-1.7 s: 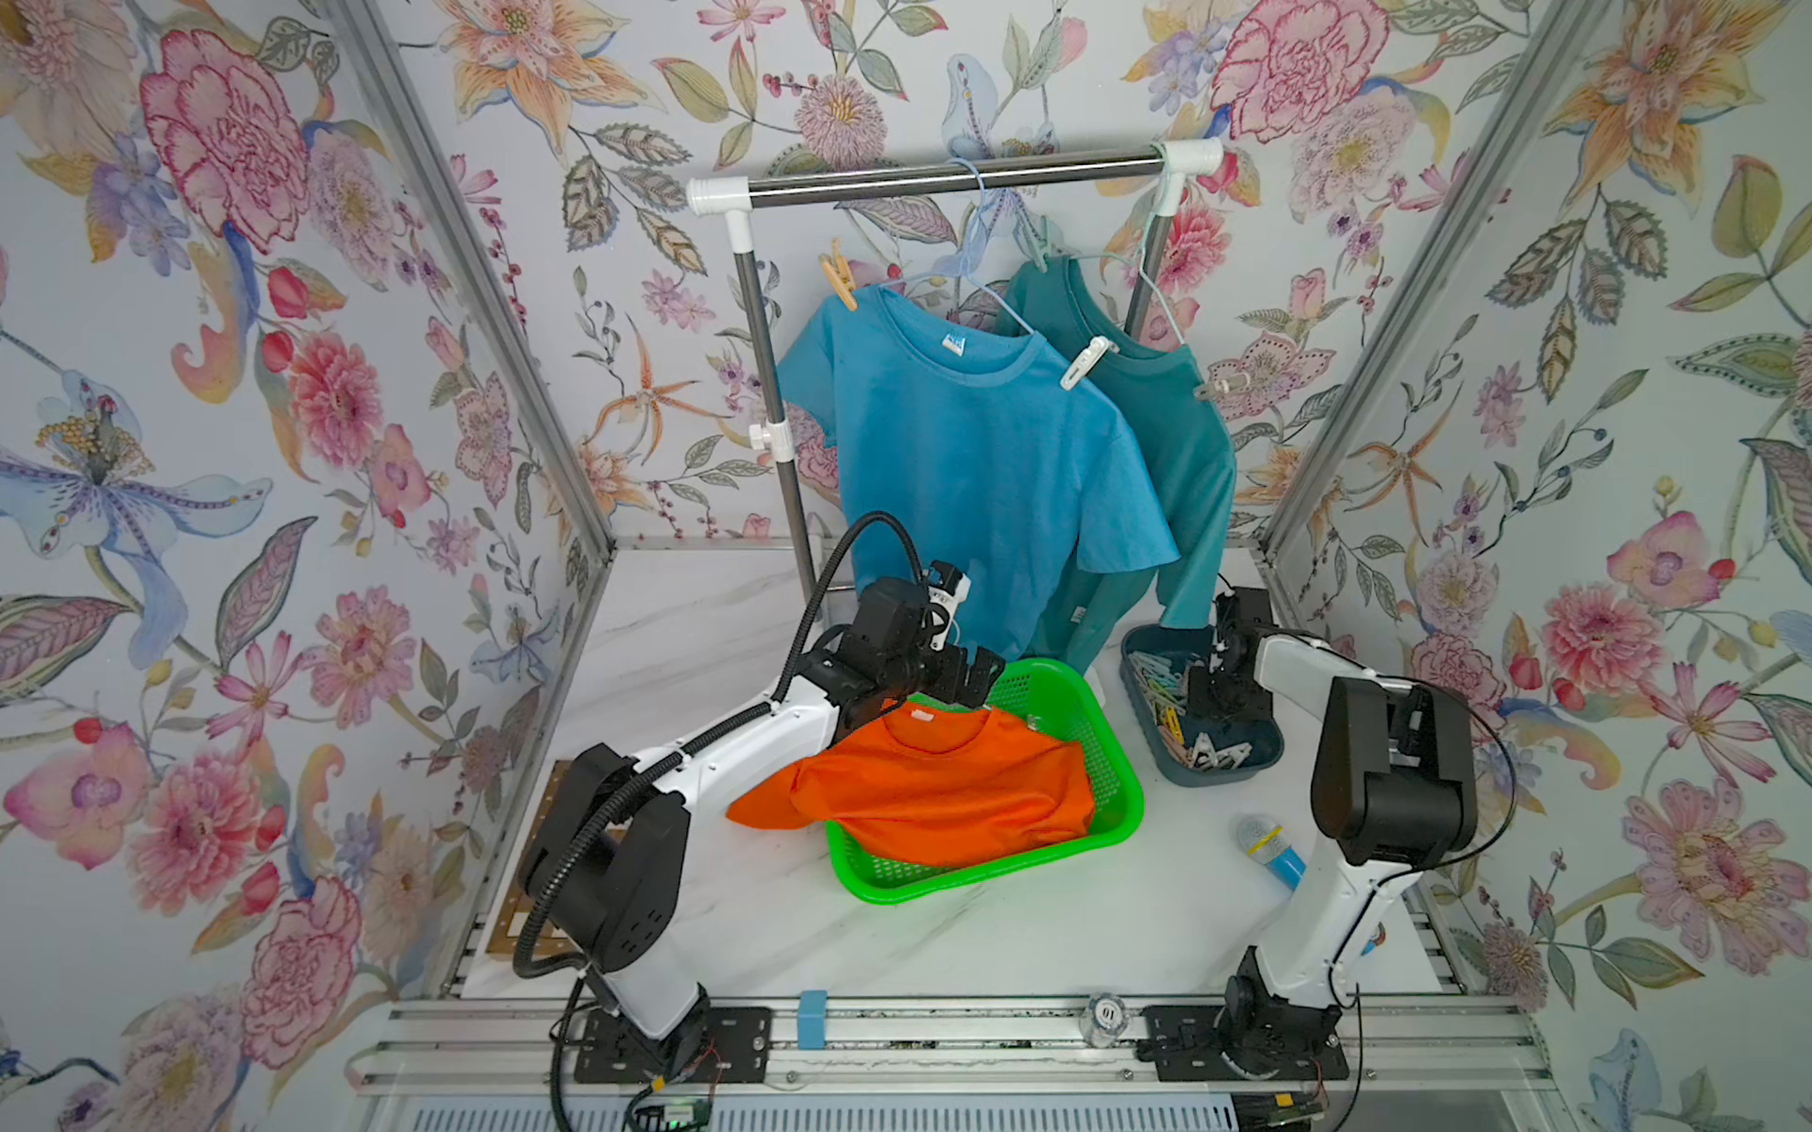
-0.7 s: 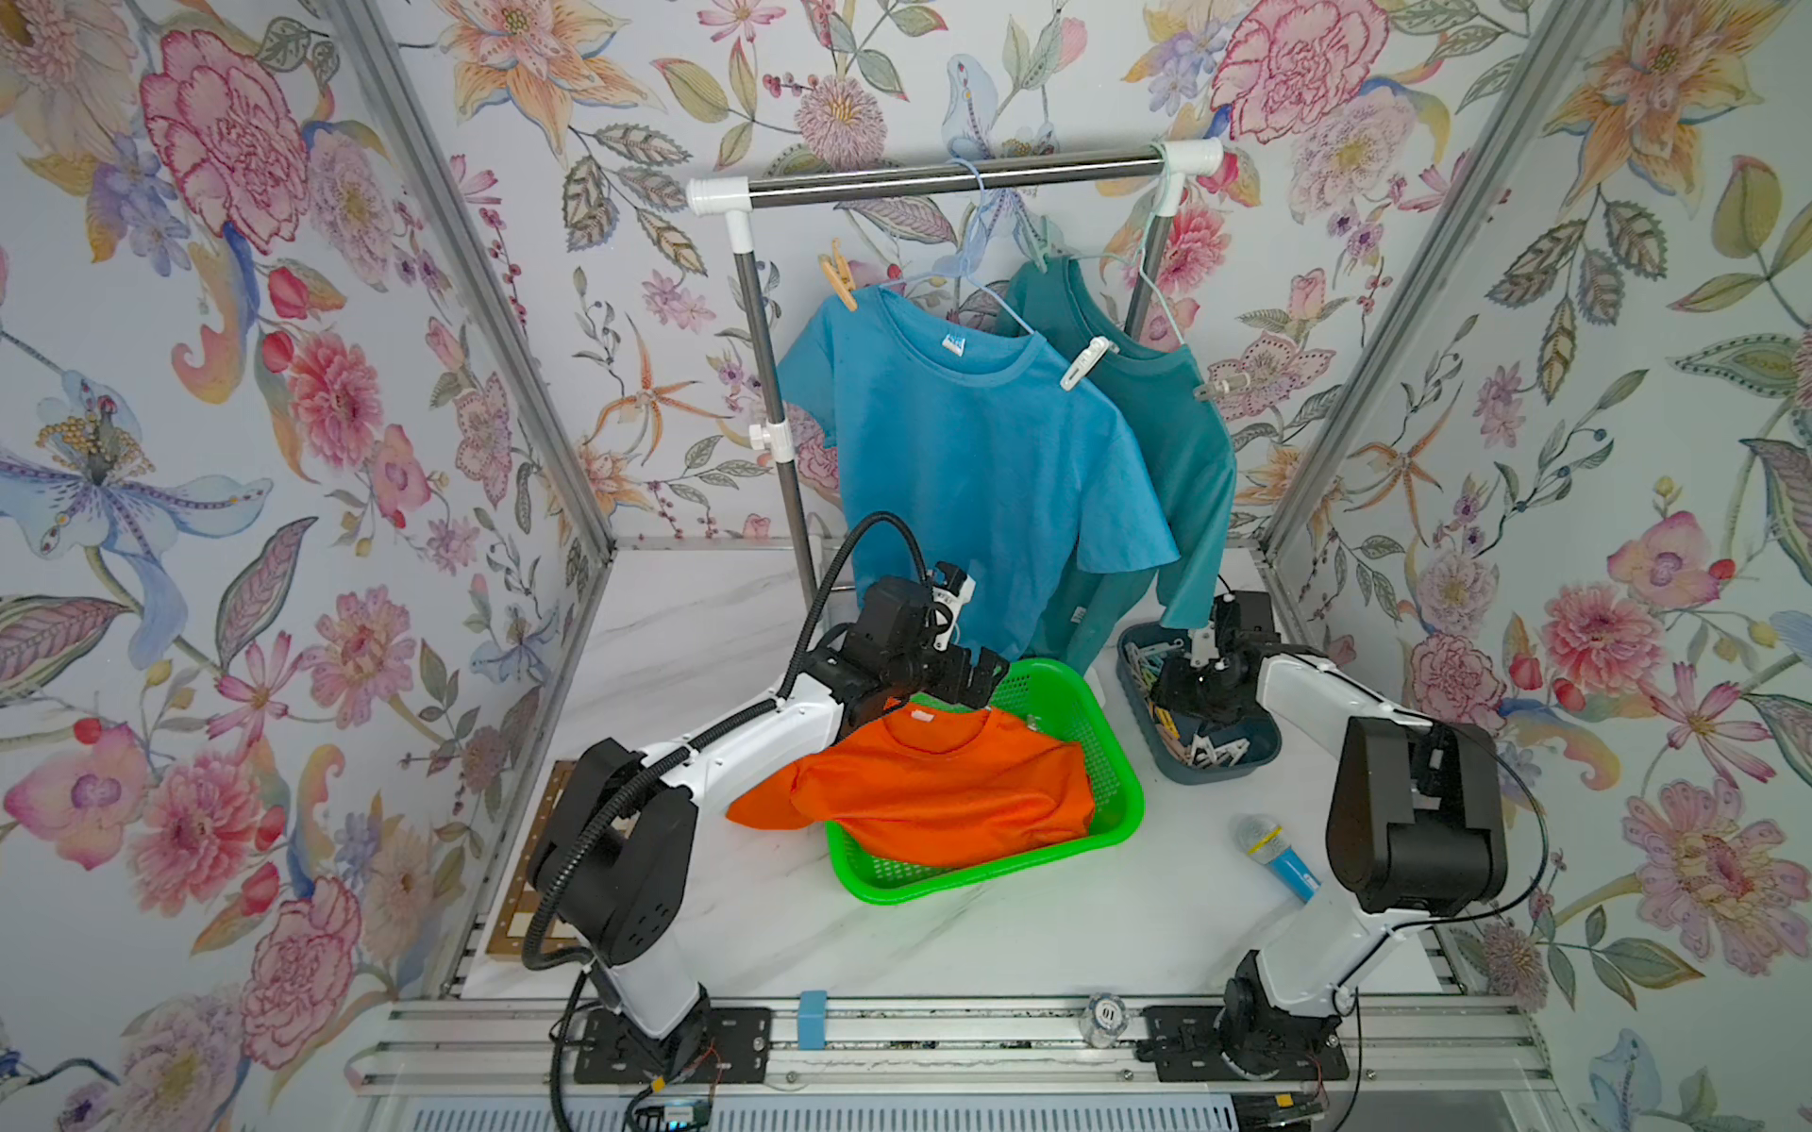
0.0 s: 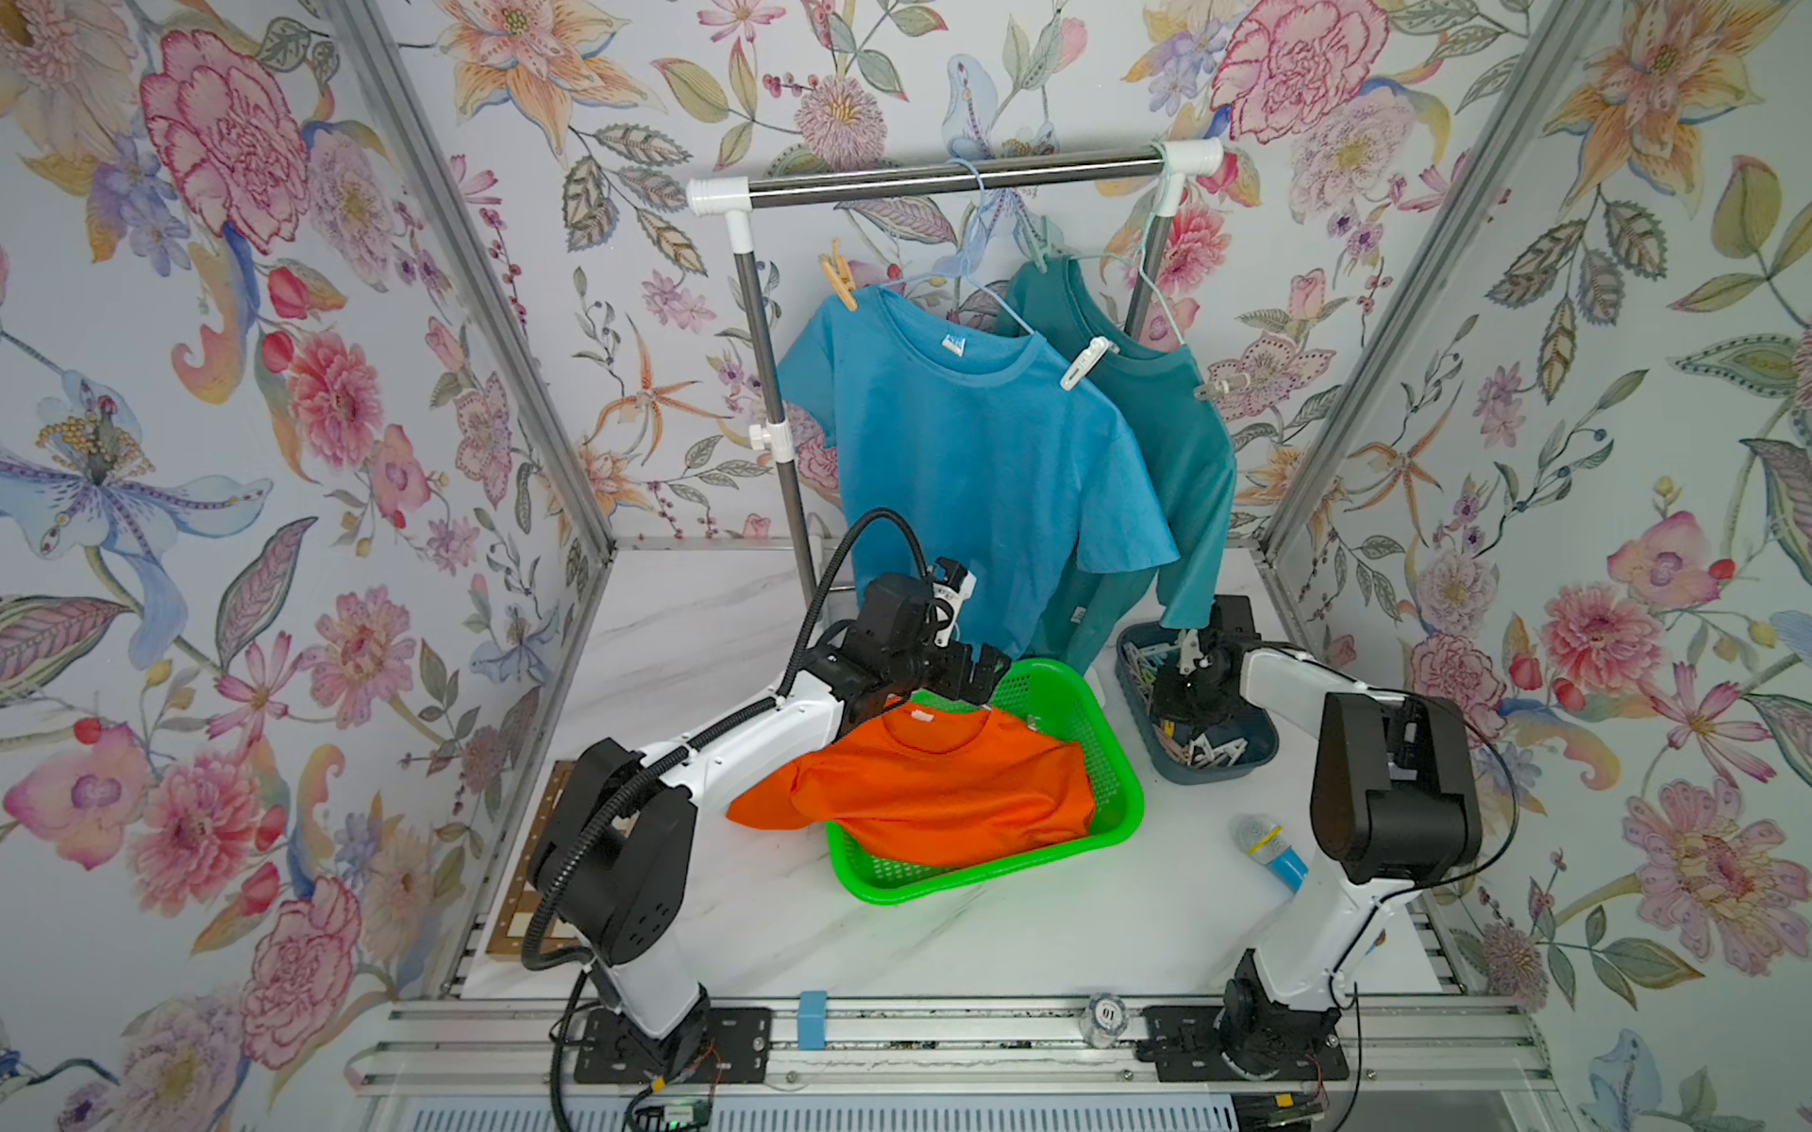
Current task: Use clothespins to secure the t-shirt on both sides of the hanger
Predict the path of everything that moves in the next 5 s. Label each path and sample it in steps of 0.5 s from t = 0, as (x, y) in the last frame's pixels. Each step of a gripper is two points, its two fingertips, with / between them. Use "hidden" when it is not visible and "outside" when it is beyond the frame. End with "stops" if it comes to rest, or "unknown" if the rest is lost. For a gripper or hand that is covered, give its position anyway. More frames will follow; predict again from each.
yellow clothespin: (1167, 727) (1163, 727) (1159, 727) (1155, 727) (1134, 708) (1121, 689) (1109, 669) (1101, 657) (1090, 631) (1096, 654) (1096, 660)
robot's left gripper: (949, 642)/(1010, 664) (956, 643)/(1016, 666) (1041, 658)/(1103, 710) (1117, 671)/(1185, 745) (1086, 658)/(1150, 716) (1087, 651)/(1144, 708) (1103, 666)/(1130, 693) (1099, 664)/(1111, 676) (1086, 648)/(1096, 657) (1089, 666)/(1094, 674) (1096, 673)/(1097, 680)
robot's right gripper: (1162, 709)/(1168, 710) (1202, 680)/(1208, 683) (1223, 655)/(1228, 659) (1156, 694)/(1159, 697) (1135, 679)/(1137, 683) (1119, 655)/(1121, 658) (1112, 649)/(1114, 652) (1105, 642)/(1108, 647) (1094, 638)/(1109, 652) (1093, 632)/(1114, 624) (1090, 648)/(1097, 638)

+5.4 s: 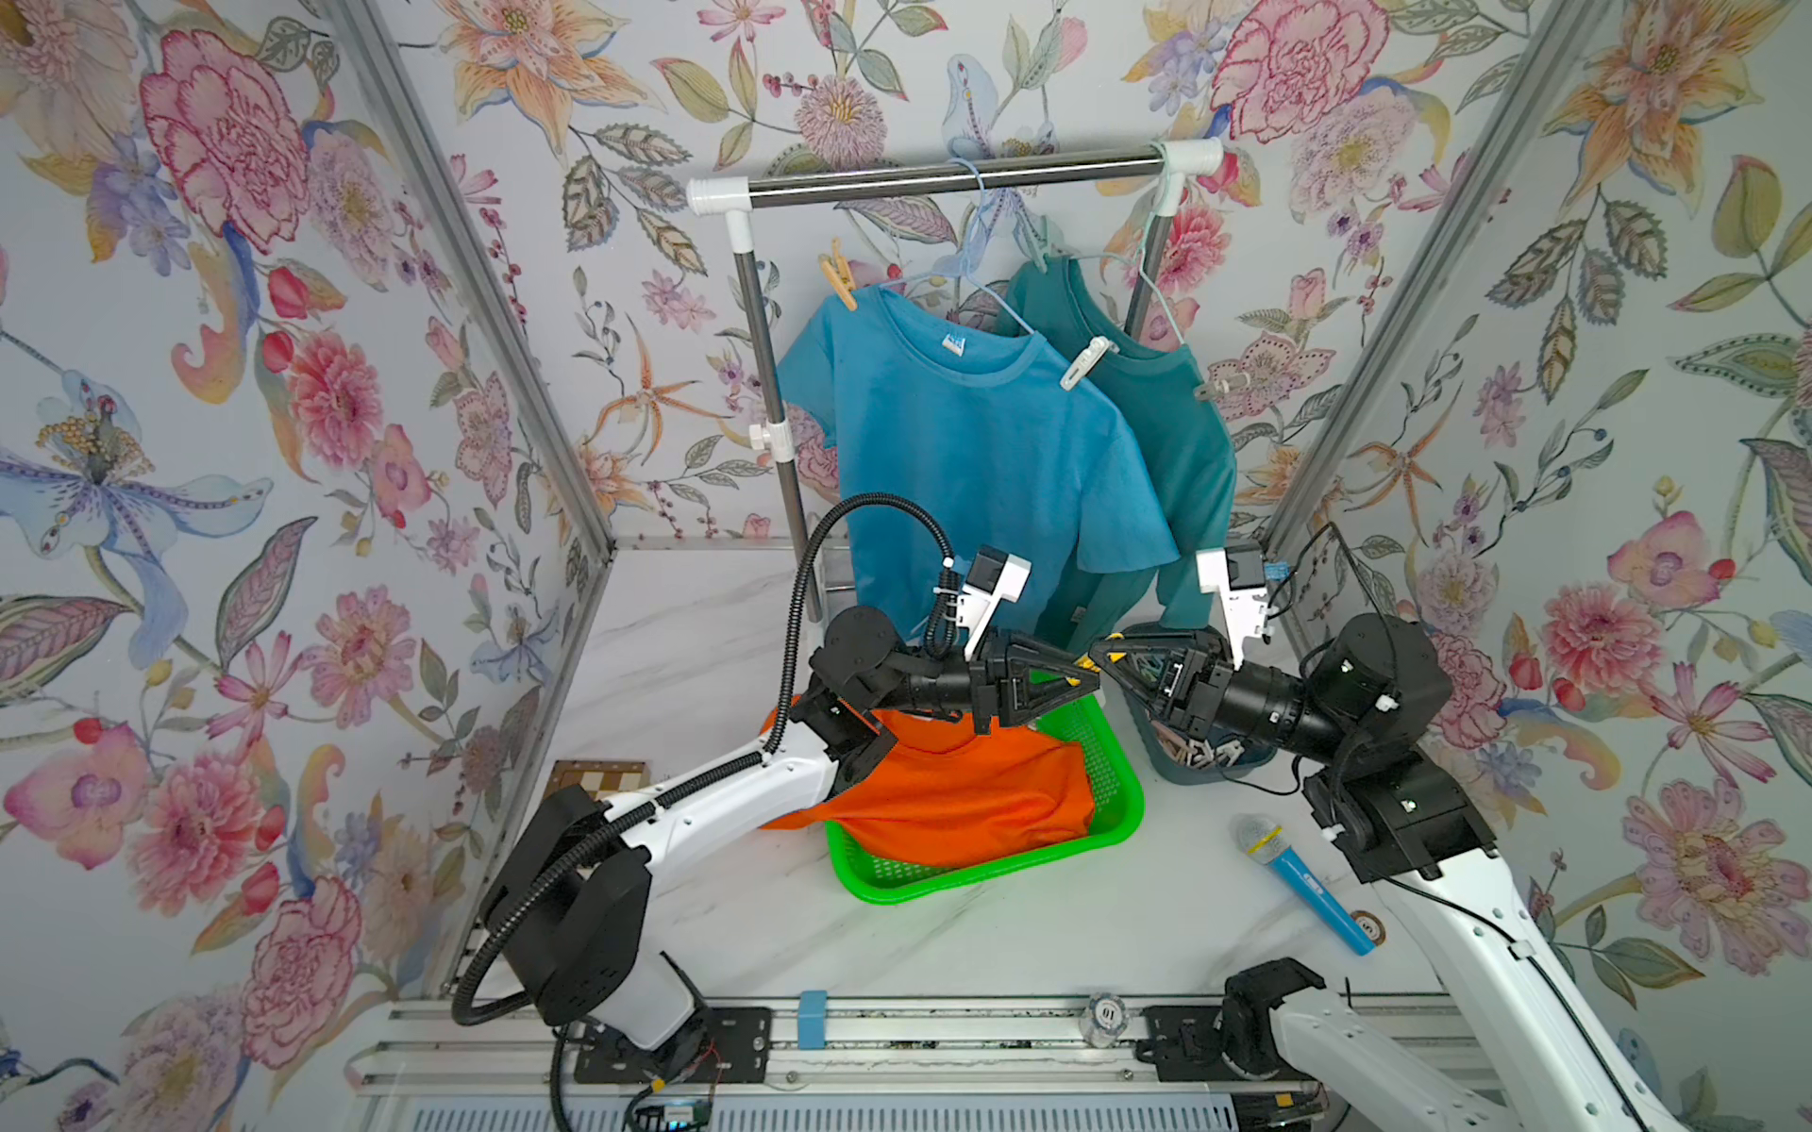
yellow clothespin: (1096, 662) (1090, 662) (1096, 675) (1095, 689) (1093, 695) (1075, 695) (1021, 687) (967, 677) (934, 671) hidden hidden
orange t-shirt: (929, 784) (929, 784) (929, 784) (929, 784) (929, 784) (929, 765) (939, 728) (955, 706) (970, 688) (983, 670) (991, 656)
pale wire hanger: (929, 696) (929, 696) (929, 696) (929, 696) (929, 695) (927, 661) (934, 606) (948, 577) (956, 556) (954, 542) (954, 529)
pale pink clothespin: (1033, 722) (1033, 722) (1033, 722) (1033, 722) (1033, 720) (1039, 671) (1048, 576) (1053, 511) (1049, 461) (1033, 431) (1023, 408)
robot's left gripper: (1094, 670)/(1095, 680) (1065, 644)/(1078, 681) (856, 601)/(928, 625) (882, 654)/(943, 680) (934, 655)/(967, 665) (958, 627)/(959, 627) (930, 480)/(933, 480) (948, 510)/(950, 509) (931, 482)/(934, 481) (923, 469)/(925, 467) (922, 454)/(925, 452)
robot's right gripper: (1093, 647)/(1095, 643) (1095, 644)/(1096, 640) (1108, 656)/(1112, 653) (1102, 673)/(1105, 671) (1094, 679)/(1098, 677) (1084, 680)/(1088, 677) (999, 697)/(1005, 691) (989, 657)/(996, 654) (919, 660)/(929, 657) (915, 635)/(924, 634) (895, 629)/(970, 633)

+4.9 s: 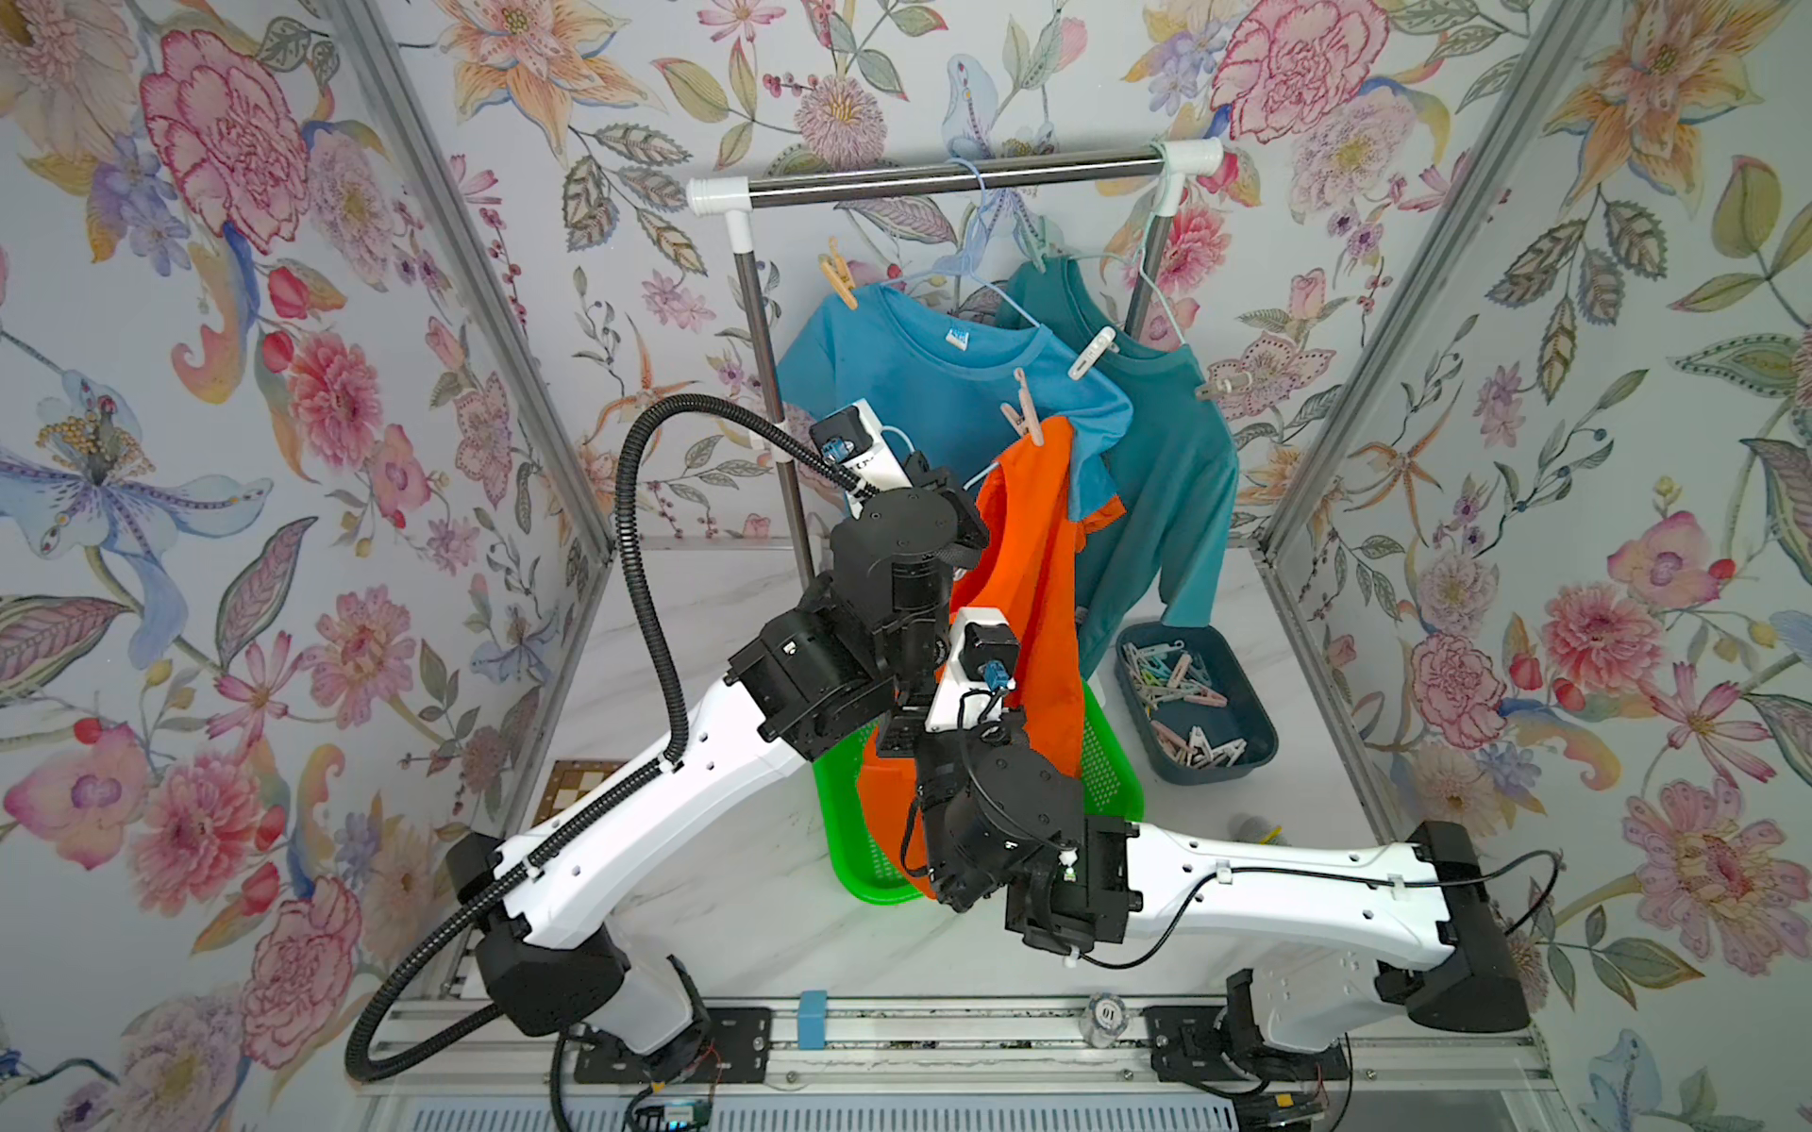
yellow clothespin: hidden hidden hidden hidden hidden hidden hidden hidden (849, 304) (847, 230) (859, 148)
orange t-shirt: (994, 654) (978, 668) (954, 696) (943, 731) (930, 726) (919, 716) (908, 707) (900, 695) (897, 548) (886, 477) (863, 375)
pale wire hanger: (954, 529) (953, 534) (949, 558) (941, 603) (925, 600) (907, 586) (890, 572) (881, 541) (924, 378) (905, 324) (901, 284)
pale pink clothespin: (1022, 408) (1036, 427) (1059, 467) hidden hidden hidden hidden hidden (1045, 555) hidden hidden
blue t-shirt: (954, 439) (959, 445) (968, 460) (966, 467) (965, 467) (965, 467) (965, 467) (966, 467) (972, 470) (991, 473) (989, 475)
robot's left gripper: (922, 460)/(925, 459) (938, 450)/(941, 448) (930, 463)/(933, 464) (978, 530)/(980, 533) (987, 551)/(988, 554) (974, 536)/(975, 540) (929, 500)/(930, 504) (824, 421)/(905, 493) (575, 448)/(707, 465) (679, 521)/(782, 536) (728, 547)/(819, 559)
robot's right gripper: (914, 630)/(945, 631) (883, 662)/(971, 639) (1128, 605)/(1213, 561) (1008, 611)/(1057, 543) (996, 630)/(1014, 581) (982, 635)/(993, 599) (978, 633)/(981, 628) (951, 607)/(952, 606) (960, 460)/(961, 459) (915, 403)/(916, 403) (893, 363)/(894, 363)

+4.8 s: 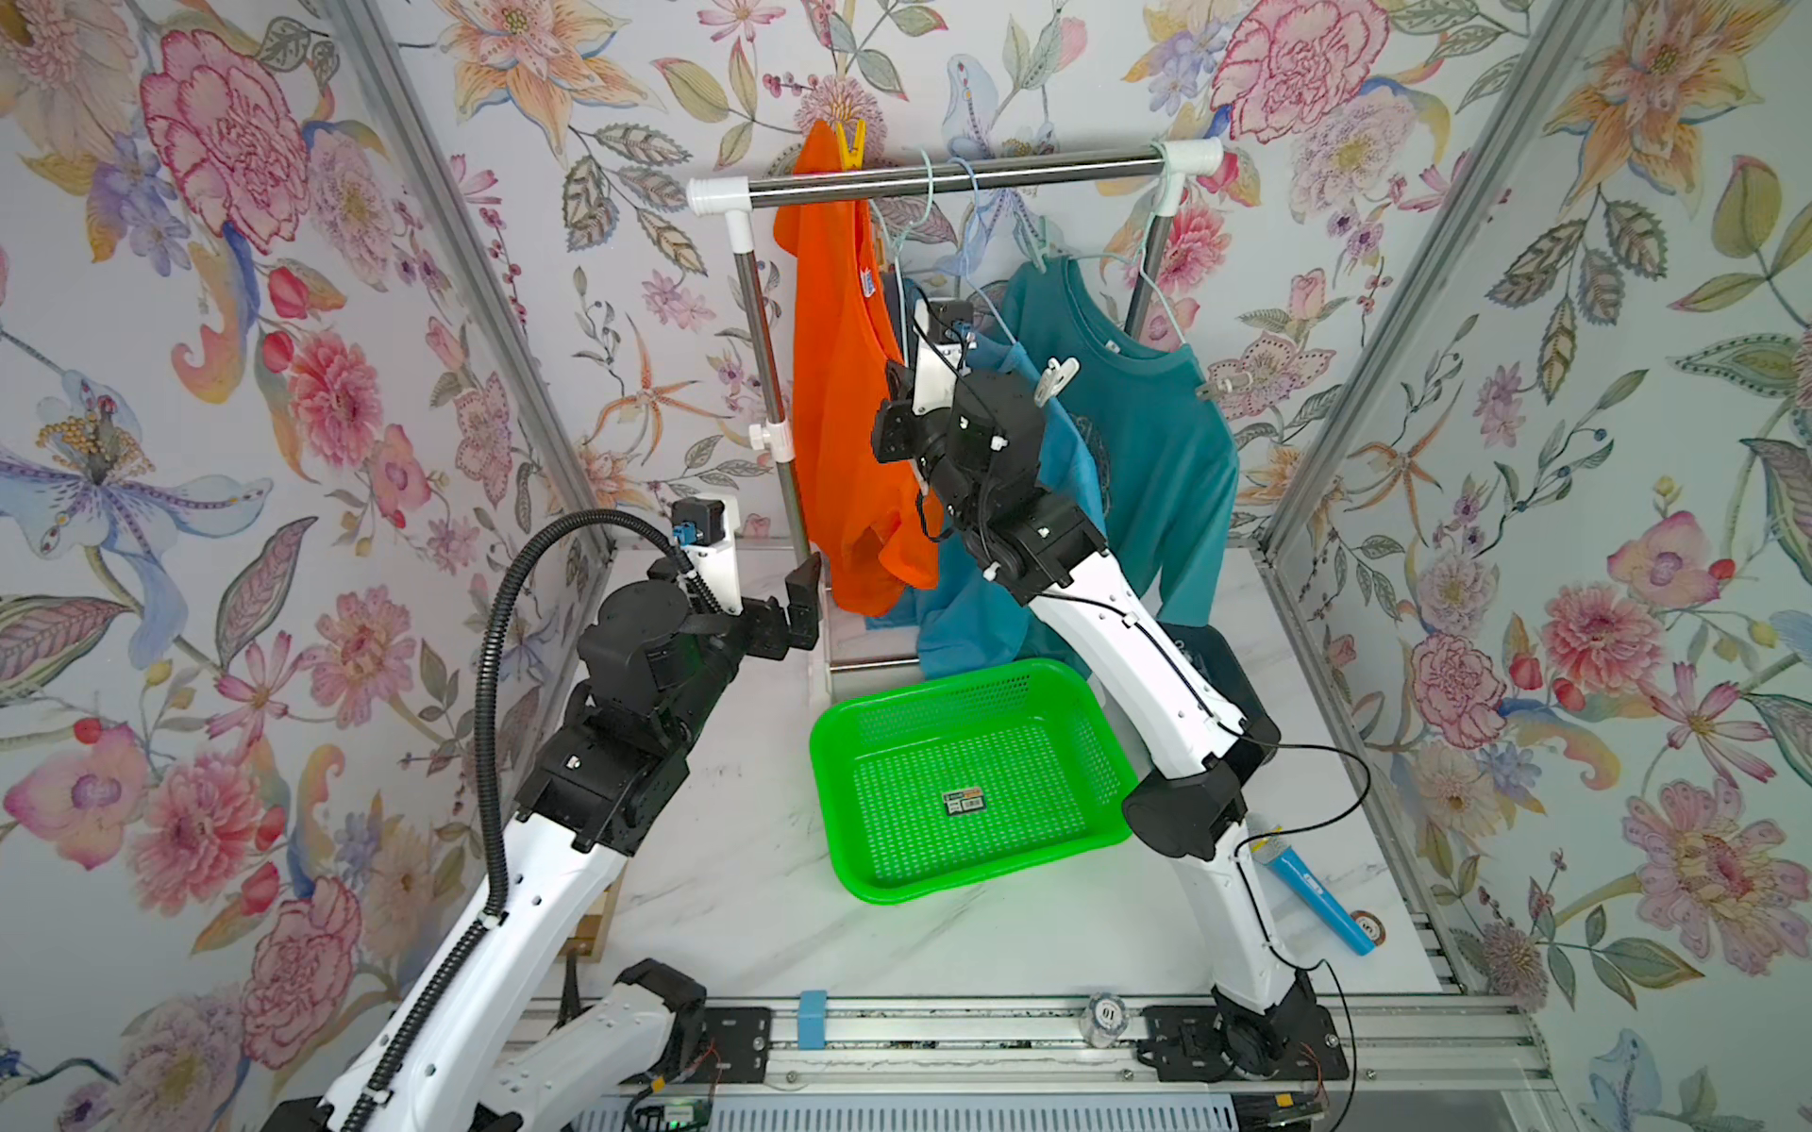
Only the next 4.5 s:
yellow clothespin: (849, 147) (877, 151) (895, 162) (893, 197) (871, 231) (832, 243) stops
orange t-shirt: (858, 374) (875, 379) (885, 388) (881, 413) (877, 445) stops
pale wire hanger: (897, 283) (909, 286) (914, 292) (898, 308) (883, 324) stops
robot's left gripper: (727, 545)/(819, 558) (732, 551)/(822, 562) (739, 554)/(827, 563) (740, 554)/(828, 563) (736, 529)/(827, 539) (679, 512)/(780, 517) (672, 666)/(761, 676) (655, 708)/(733, 707) (657, 707)/(732, 707) (639, 713)/(715, 706)
robot's right gripper: (892, 361)/(893, 361) (910, 355)/(911, 355) (883, 361)/(892, 361) (852, 367)/(893, 364) (807, 403)/(888, 367) (970, 409)/(1060, 367) (1125, 676)/(1215, 661) (1164, 750)/(1241, 753) (1149, 703)/(1219, 703) (1154, 699)/(1223, 699)

